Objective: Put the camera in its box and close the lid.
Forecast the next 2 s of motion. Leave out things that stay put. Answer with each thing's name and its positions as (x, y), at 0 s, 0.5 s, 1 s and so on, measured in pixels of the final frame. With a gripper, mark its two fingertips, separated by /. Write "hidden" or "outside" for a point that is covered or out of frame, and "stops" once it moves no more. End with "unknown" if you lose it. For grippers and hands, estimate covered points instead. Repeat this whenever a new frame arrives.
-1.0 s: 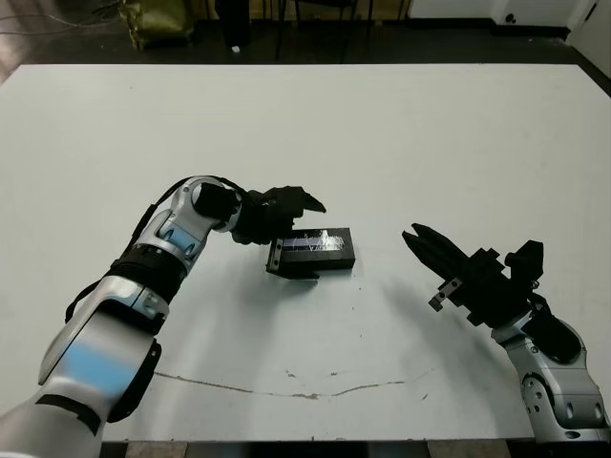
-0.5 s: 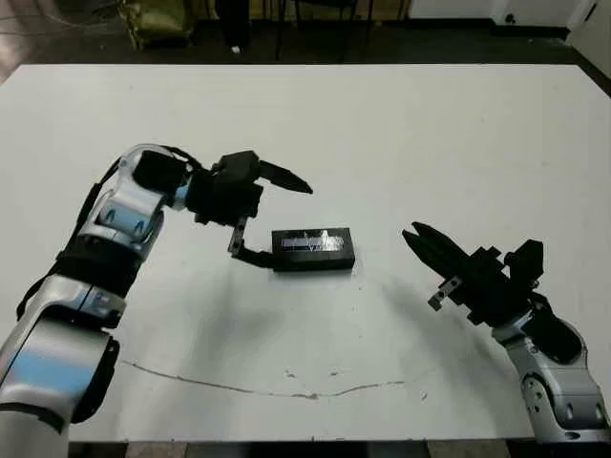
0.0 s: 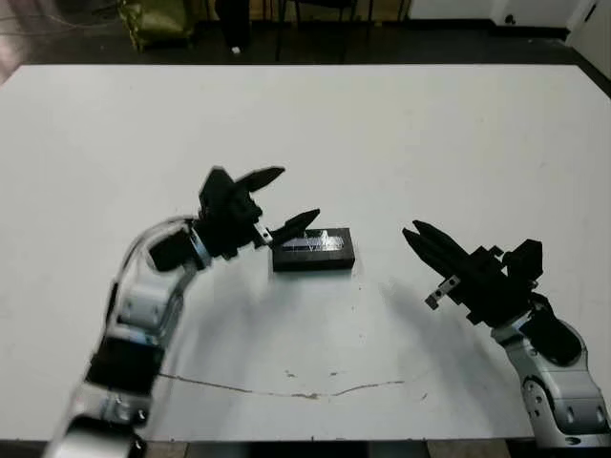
left gripper: (284, 169)/(320, 210) (305, 201)/(323, 219) (312, 219)/(321, 224) (301, 214)/(309, 219) (290, 210)/(298, 215)

